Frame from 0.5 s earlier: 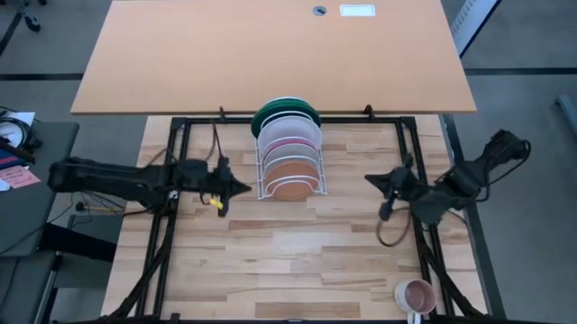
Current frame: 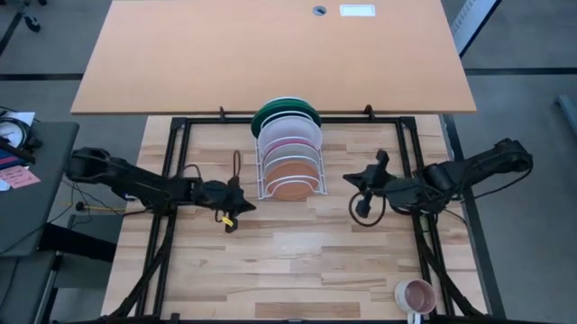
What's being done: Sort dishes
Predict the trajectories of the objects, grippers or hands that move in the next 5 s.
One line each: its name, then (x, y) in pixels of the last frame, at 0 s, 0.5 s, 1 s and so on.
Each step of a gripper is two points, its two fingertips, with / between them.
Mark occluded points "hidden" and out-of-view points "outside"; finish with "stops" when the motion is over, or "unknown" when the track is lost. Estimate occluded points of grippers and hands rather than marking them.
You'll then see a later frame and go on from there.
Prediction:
robot's left gripper: (256, 208)/(256, 208) (266, 209)/(266, 209) (264, 196)/(264, 196) (260, 190)/(260, 190) (251, 190)/(251, 190) (234, 194)/(234, 194) (231, 198)/(231, 198) (225, 190)/(225, 190) stops
robot's right gripper: (343, 176)/(343, 176) (343, 174)/(343, 174) (343, 175)/(343, 175) (343, 175)/(343, 175) (344, 181)/(344, 181) (351, 219)/(351, 219) (346, 211)/(346, 211) (341, 212)/(341, 212) (340, 208)/(340, 208) (344, 208)/(344, 208) (349, 201)/(349, 201)

